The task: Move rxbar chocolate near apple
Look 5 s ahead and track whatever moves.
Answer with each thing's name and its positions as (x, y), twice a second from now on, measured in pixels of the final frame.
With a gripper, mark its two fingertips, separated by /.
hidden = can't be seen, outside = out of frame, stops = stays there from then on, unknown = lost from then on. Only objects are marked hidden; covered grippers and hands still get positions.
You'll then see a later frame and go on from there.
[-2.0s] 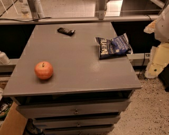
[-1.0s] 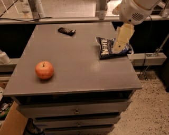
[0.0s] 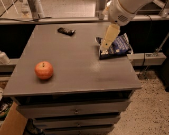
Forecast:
robot gripper with yellow fingers: (102, 49)/(104, 13) (94, 45)/(101, 16) (87, 42)/(97, 18) (80, 39)/(91, 19) (74, 39)/(85, 20) (69, 39)/(79, 21) (66, 39)/(75, 22) (64, 39)/(72, 24) (64, 38)/(68, 29) (64, 36)/(66, 31) (67, 32)/(68, 28)

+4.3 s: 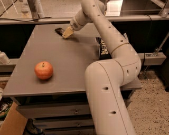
black rxbar chocolate bar: (62, 33) (65, 31) (68, 29) (70, 27) (69, 31) (68, 36) (66, 44) (64, 52) (63, 58) (62, 63) (60, 65)
robot gripper with yellow fingers: (64, 37)/(66, 32) (66, 33)/(67, 29) (68, 29)/(69, 26) (71, 27)/(70, 25) (71, 30)/(71, 27) (72, 35)/(71, 33) (70, 42)/(69, 40) (69, 50)/(68, 47) (68, 56)/(67, 54) (67, 62)/(66, 59) (66, 65)/(64, 62)

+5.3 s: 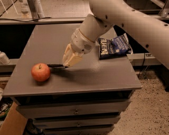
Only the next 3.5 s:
black rxbar chocolate bar: (59, 66) (58, 66) (58, 66) (61, 69) stops
robot gripper with yellow fingers: (65, 66)/(63, 63) (65, 67)/(63, 64) (65, 67)/(64, 65) (71, 76)/(62, 55) (75, 78)/(64, 45) (72, 68)/(69, 36) (71, 58)/(74, 29) (71, 51)/(79, 23)

